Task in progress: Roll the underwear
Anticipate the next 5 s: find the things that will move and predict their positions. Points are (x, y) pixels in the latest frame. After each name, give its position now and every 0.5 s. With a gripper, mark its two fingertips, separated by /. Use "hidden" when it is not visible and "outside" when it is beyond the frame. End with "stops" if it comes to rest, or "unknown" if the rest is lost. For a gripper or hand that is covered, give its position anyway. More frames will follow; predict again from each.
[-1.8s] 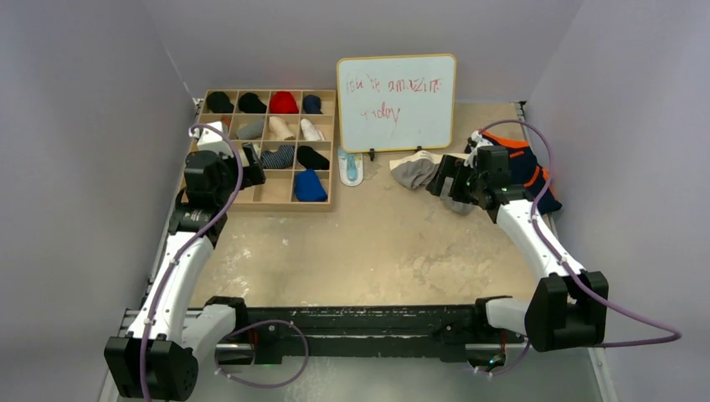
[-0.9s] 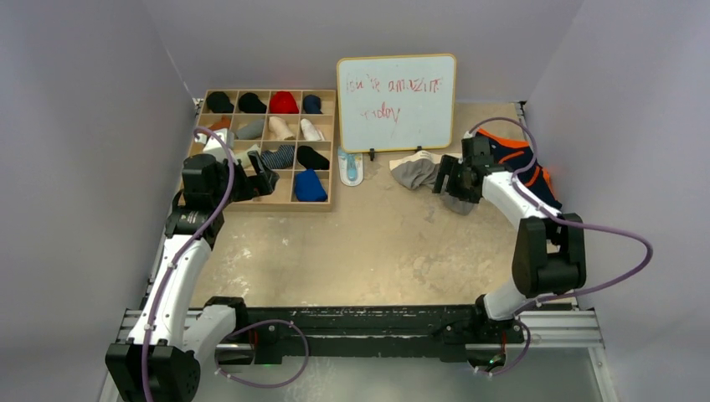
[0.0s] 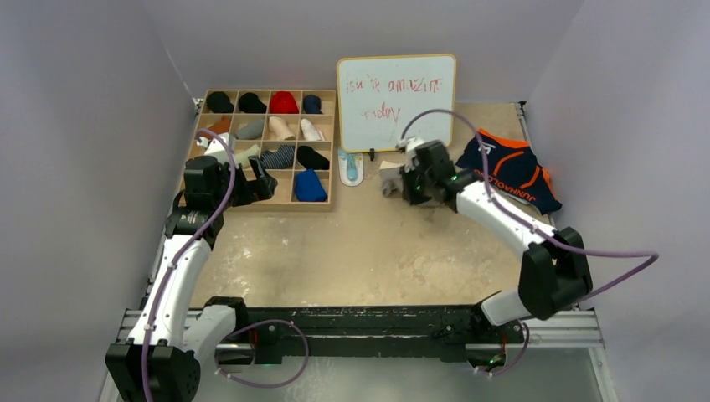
grey underwear with cream waistband: (416, 184) (404, 214) (397, 232) (397, 232) (397, 232) (398, 233) (402, 220) (404, 234) (404, 239) (405, 221) (405, 221)
robot's left gripper: (244, 187)/(276, 181) (266, 189)/(293, 186) (340, 189)/(364, 195) (345, 186)/(366, 192) (351, 196)/(365, 199) (362, 195)/(364, 195) (356, 183)/(358, 183) (355, 206)/(356, 207) (358, 198)/(359, 198) (353, 179)/(374, 182) (348, 183)/(373, 187)
robot's right gripper: (406, 197)/(406, 196) (385, 261)/(412, 249) (431, 218)/(458, 227) (433, 207)/(455, 213) (437, 206)/(450, 210) (440, 205)/(442, 206) (445, 175)/(445, 175) (444, 215)/(444, 215) (450, 202)/(450, 202) (450, 182)/(468, 188) (436, 201)/(451, 207)

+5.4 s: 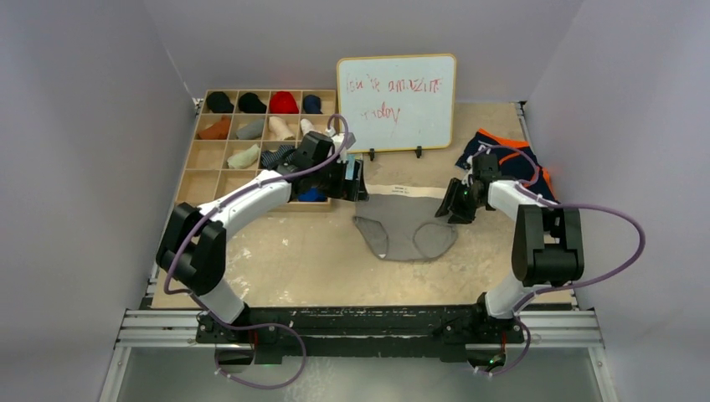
robot's left gripper: (344, 194)/(368, 198) (335, 211)/(358, 213) (349, 215)/(366, 214) (361, 212)/(371, 210) (366, 216)/(369, 216) (367, 219)/(368, 219) (365, 220)/(366, 220) stops
robot's right gripper: (437, 216)/(449, 221) (444, 205)/(460, 211) (400, 188)/(412, 191) (393, 180)/(404, 183) (387, 185)/(398, 188) (365, 186)/(374, 187) (364, 188)/(372, 189) (362, 188)/(370, 189) (365, 187)/(373, 188) (363, 188)/(370, 189) (362, 191)/(362, 191)

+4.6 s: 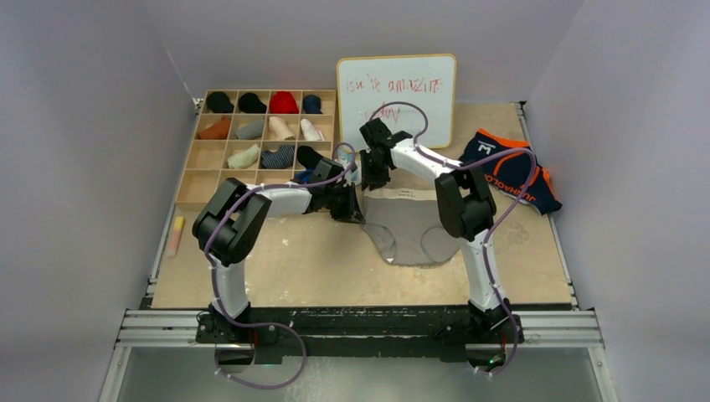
grey underwear with cream waistband: (414, 225) (409, 225) (412, 221) (418, 219) (430, 223) (434, 227) (437, 230) (440, 228) (441, 225) (440, 225) (426, 236)
robot's left gripper: (363, 221)/(364, 221) (359, 220)/(361, 220) (360, 211)/(361, 211) (394, 198)/(395, 198) (426, 204)/(427, 204) (446, 218)/(447, 218) (454, 229)/(456, 229) (456, 238)/(467, 237) (408, 225)/(426, 227) (404, 246)/(418, 247) (411, 257)/(412, 257)
robot's right gripper: (364, 189)/(370, 189) (360, 191)/(360, 191) (369, 181)/(369, 181) (398, 172)/(398, 172) (435, 174)/(435, 174) (460, 184)/(460, 184) (473, 198)/(473, 198) (471, 190)/(477, 196) (467, 195)/(482, 210) (459, 210)/(474, 224) (458, 210)/(474, 225)

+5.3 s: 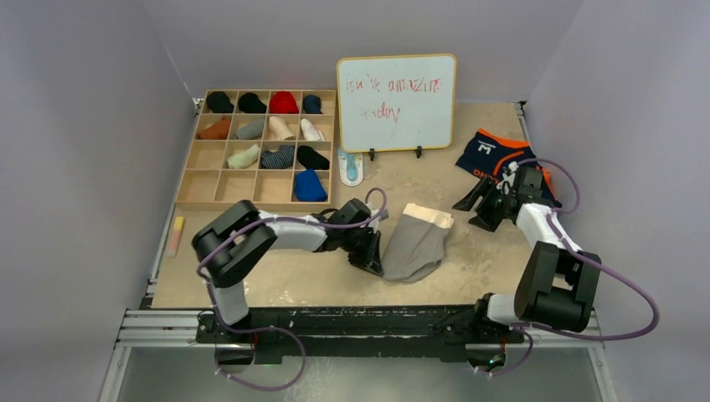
grey underwear with cream waistband: (417, 243) (397, 254) (388, 259) stops
robot's left gripper: (381, 273)/(383, 273) (337, 287)/(357, 287) (358, 217)/(384, 219) (373, 220)/(384, 221) (375, 219)/(377, 219) (375, 219)/(379, 220) (372, 216)/(386, 217) (384, 232)/(392, 233) (377, 230)/(387, 232) (380, 240)/(390, 242) (367, 232)/(384, 234)
robot's right gripper: (453, 207)/(467, 219) (421, 224)/(436, 232) (416, 235)/(422, 239) (415, 233)/(416, 234) (413, 227)/(416, 230) (417, 227)/(422, 230) (415, 229)/(418, 231) (412, 241)/(414, 242) (412, 232)/(415, 233) (406, 260)/(409, 261) (411, 238)/(422, 242)

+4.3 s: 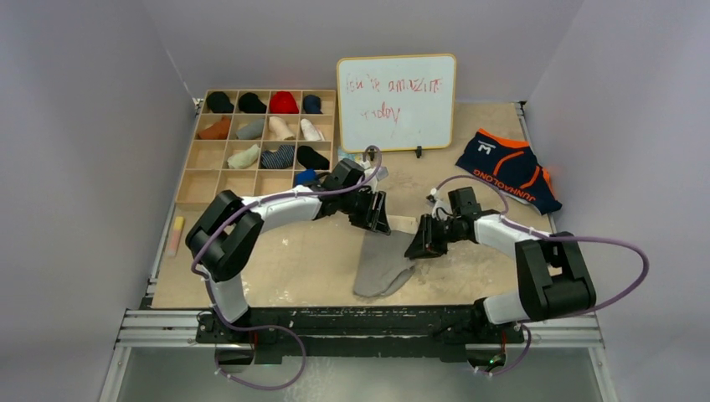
robot's left gripper: (380, 230)/(390, 233) (374, 237)/(388, 240) (356, 232)/(374, 233) (356, 228)/(374, 230) (389, 204)/(407, 205) (408, 220)/(422, 221) (406, 222)/(421, 224) (405, 222)/(420, 225) (404, 223)/(418, 227) (404, 225)/(411, 229) (408, 225)/(409, 225)

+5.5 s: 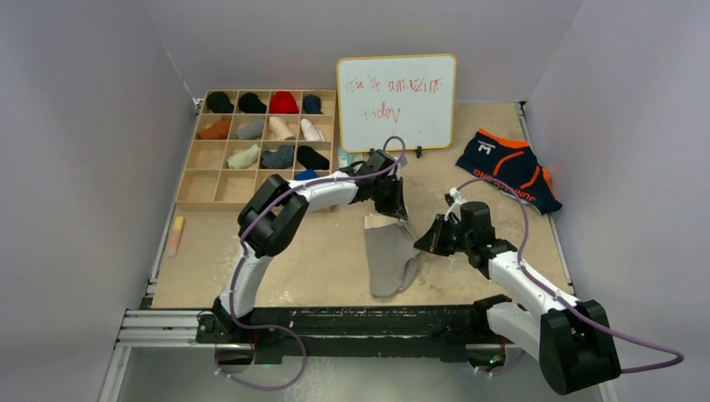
grey underwear with cream waistband: (392, 254) (394, 246) (386, 247) (381, 253) (379, 259) (377, 262) (374, 263) (373, 265) (372, 266) stops
robot's left gripper: (406, 217)/(407, 217) (404, 202)/(405, 202) (391, 204)/(391, 203) (378, 211)/(379, 211) (364, 224)/(365, 224) (357, 223)/(360, 223) (345, 223)/(356, 220) (343, 230)/(356, 223) (349, 233)/(351, 232) (346, 234)/(352, 231) (336, 230)/(350, 224)
robot's right gripper: (415, 244)/(415, 244) (414, 235)/(414, 235) (402, 236)/(402, 236) (387, 243)/(387, 243) (379, 251)/(379, 251) (371, 257)/(371, 257) (369, 262)/(369, 262) (366, 264)/(366, 264) (364, 265)/(364, 265) (360, 269)/(360, 268) (357, 269)/(359, 269)

